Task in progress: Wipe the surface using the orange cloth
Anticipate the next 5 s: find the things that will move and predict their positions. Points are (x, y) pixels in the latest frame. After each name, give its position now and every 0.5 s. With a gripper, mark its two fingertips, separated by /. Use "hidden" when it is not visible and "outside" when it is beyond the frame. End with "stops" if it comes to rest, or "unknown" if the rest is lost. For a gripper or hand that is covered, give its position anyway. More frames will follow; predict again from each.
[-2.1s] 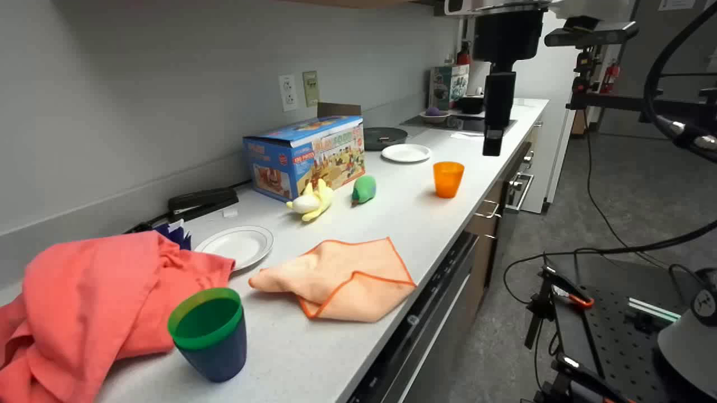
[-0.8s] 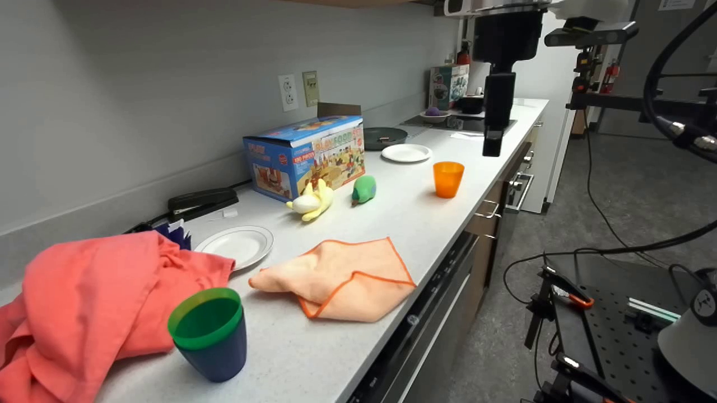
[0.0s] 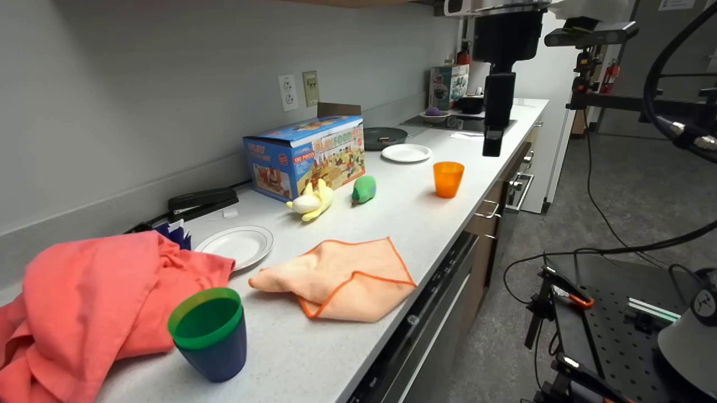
gripper: (490, 135)/(490, 154) (467, 136)/(463, 155) (416, 148)/(407, 167) (369, 176)/(359, 198) (365, 177)/(355, 198) (359, 182)/(346, 203) (332, 213)/(316, 234) (321, 245)/(312, 268) (315, 243)/(318, 272) (298, 252)/(297, 282) (304, 252)/(300, 276)

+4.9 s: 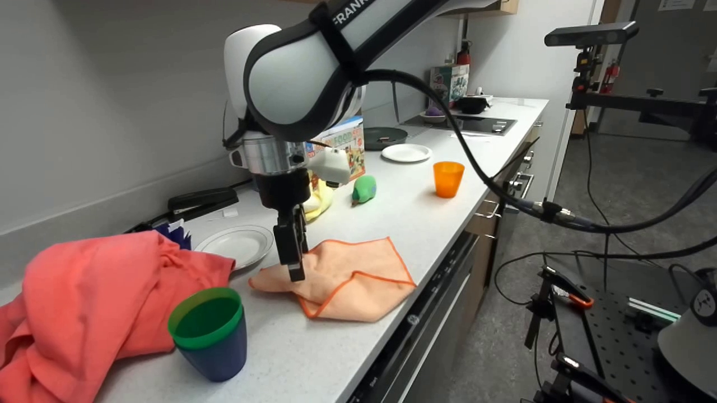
orange cloth: (339, 279) (339, 279) (339, 279) (339, 279) (340, 280) (342, 282) (347, 281) (363, 274) (384, 259) (408, 241) (422, 230)
gripper: (303, 251)/(299, 277) (308, 262)/(307, 272) (304, 268)/(303, 269) (299, 262)/(294, 279) (305, 267)/(290, 298) (314, 281)/(300, 312) (316, 285)/(312, 295) (332, 279)/(331, 281) (351, 251)/(349, 253) (379, 230)/(377, 231) (398, 215)/(397, 216)

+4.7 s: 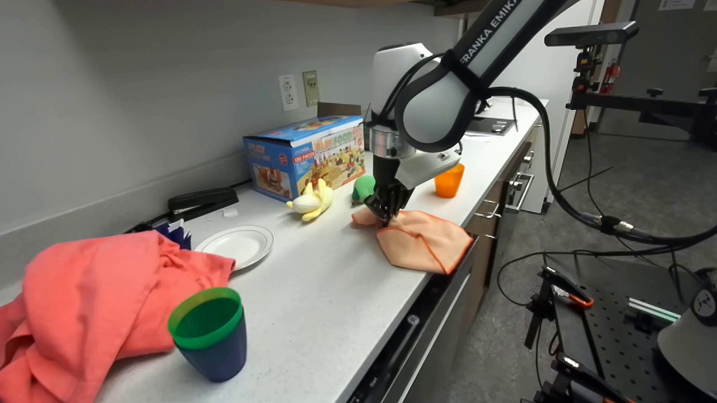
orange cloth: (417, 238) (425, 226) (387, 226) (346, 227) (337, 246) (311, 271) (297, 289) (309, 283) (322, 277) (342, 266) (366, 256)
gripper: (388, 226)/(387, 227) (401, 209)/(399, 209) (371, 191)/(370, 192) (316, 207)/(314, 208) (314, 243)/(313, 245) (276, 287)/(275, 289) (260, 314)/(259, 317) (280, 313)/(280, 316) (296, 297)/(296, 299) (320, 276)/(319, 278) (336, 262)/(335, 264)

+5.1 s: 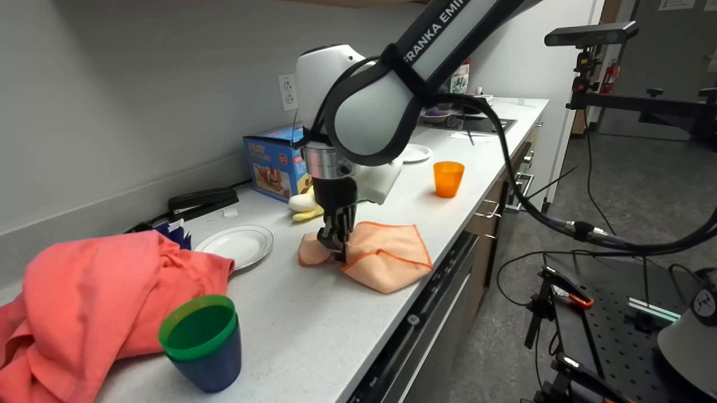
orange cloth: (372, 254) (401, 239) (404, 232) (403, 226) (367, 239) (343, 247) (364, 239) (380, 231) (359, 239) (324, 254) (317, 255)
gripper: (342, 256)/(341, 258) (370, 234)/(369, 235) (398, 219)/(396, 220) (373, 211)/(371, 213) (320, 236)/(318, 238) (311, 248)/(309, 249) (331, 238)/(330, 239) (357, 227)/(355, 228) (332, 237)/(330, 238) (289, 260)/(288, 262) (289, 251)/(278, 271)

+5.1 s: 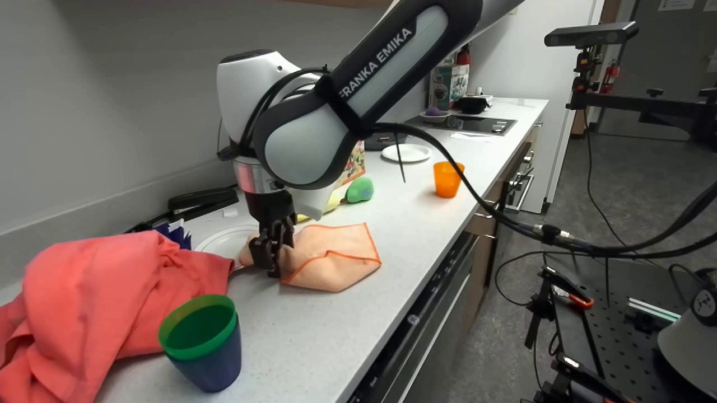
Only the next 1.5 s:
gripper: (288, 248)/(275, 273) (262, 232)/(248, 268) (260, 206)/(251, 245) (298, 169)/(296, 206)

